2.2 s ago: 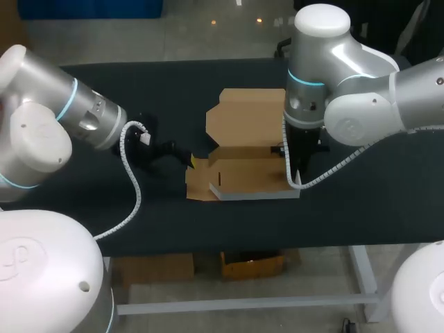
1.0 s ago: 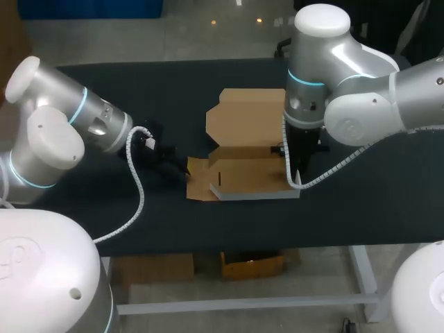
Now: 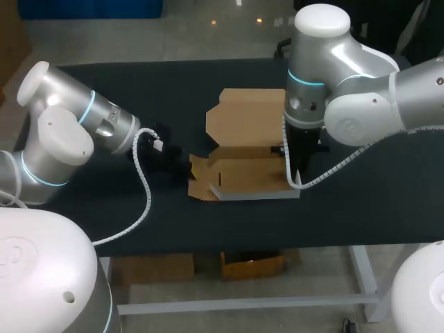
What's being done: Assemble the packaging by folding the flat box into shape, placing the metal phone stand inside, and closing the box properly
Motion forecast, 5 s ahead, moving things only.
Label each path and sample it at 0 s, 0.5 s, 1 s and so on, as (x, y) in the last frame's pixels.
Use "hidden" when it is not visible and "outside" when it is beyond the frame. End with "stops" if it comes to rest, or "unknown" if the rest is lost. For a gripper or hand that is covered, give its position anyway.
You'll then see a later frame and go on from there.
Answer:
robot's left gripper: (191, 174) (197, 169) (204, 164) (212, 160) (216, 160) (207, 158) (185, 161) (173, 167) (175, 171) (178, 174) (185, 173)

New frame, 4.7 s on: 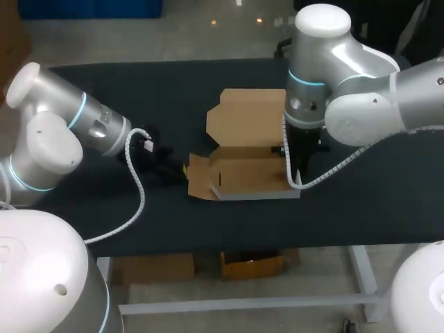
robot's left gripper: (180, 174) (189, 171) (198, 168) (208, 164) (214, 165) (219, 164) (222, 166) (223, 168) (223, 169) (223, 171) (222, 173)

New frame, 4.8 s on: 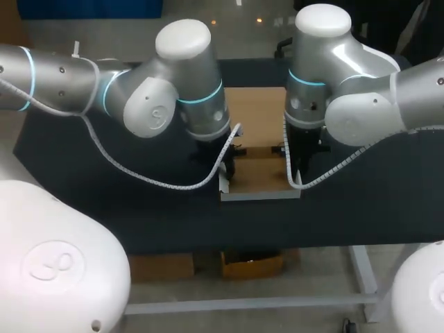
brown cardboard box: (256, 144) (256, 143) (256, 143) (256, 143) (255, 144) (253, 144) (251, 144) (248, 144) (246, 144) stops
robot's left gripper: (223, 174) (222, 173) (221, 173) (221, 175) (219, 175) (216, 174) (214, 174) (211, 174) (208, 174) stops
robot's right gripper: (299, 174) (299, 174) (299, 174) (299, 173) (303, 165) (324, 162) (335, 165) (349, 165) (374, 172) (385, 175) (391, 176)

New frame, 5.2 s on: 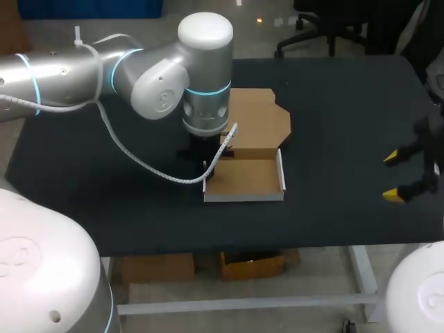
robot's left gripper: (204, 175) (204, 174) (207, 173) (205, 174) (208, 173) (207, 169) (200, 166) (188, 168) (177, 168) (161, 168) (149, 161)
robot's right gripper: (391, 176) (391, 179) (389, 178) (388, 178) (388, 177) (388, 176) (388, 176) (390, 176) (393, 178) (401, 177) (415, 172)

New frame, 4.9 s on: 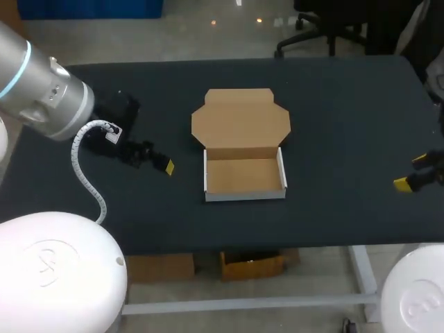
robot's left gripper: (152, 163) (141, 157) (136, 156) (134, 158) (132, 159) (132, 161) (132, 161) (130, 162) (128, 160) (119, 156) (120, 155)
robot's right gripper: (410, 172) (433, 168) (436, 163) (437, 163) (440, 164) stops

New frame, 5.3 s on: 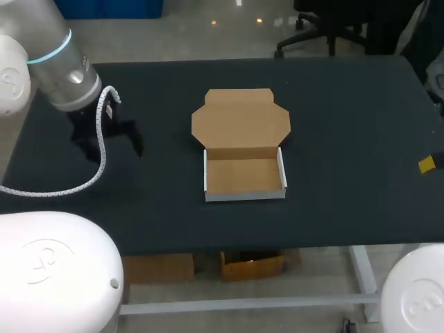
robot's left gripper: (120, 154) (115, 154) (106, 153) (98, 146) (91, 140) (88, 133) (88, 125) (84, 122) (79, 121) (76, 118) (76, 115)

